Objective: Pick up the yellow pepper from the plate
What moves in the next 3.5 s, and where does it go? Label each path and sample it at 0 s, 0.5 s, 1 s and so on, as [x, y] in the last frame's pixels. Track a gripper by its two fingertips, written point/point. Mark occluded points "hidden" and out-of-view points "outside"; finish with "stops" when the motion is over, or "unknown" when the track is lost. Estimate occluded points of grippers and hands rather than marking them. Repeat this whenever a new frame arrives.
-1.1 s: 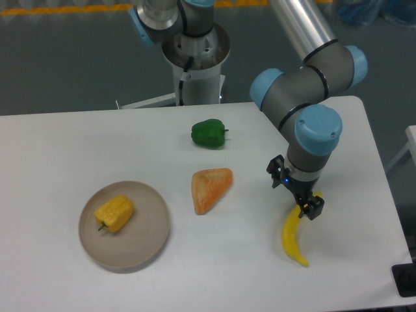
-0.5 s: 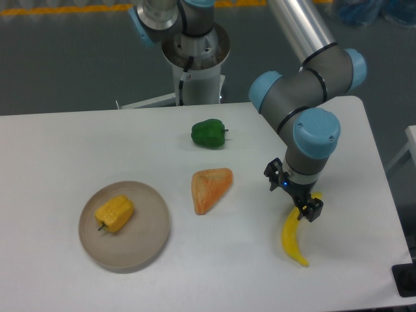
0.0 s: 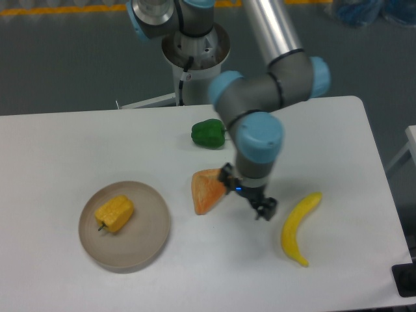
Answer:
yellow bell pepper: [114, 214] [114, 214] [114, 214] [114, 214] [114, 215] [121, 216] [184, 209] [247, 201]
gripper: [258, 215]/[230, 192] [183, 212]/[153, 194] [140, 213]/[109, 198] [134, 221]/[104, 205] [133, 222]/[104, 206] [118, 217]/[118, 217] [178, 226]/[177, 226] [255, 203]/[254, 202]

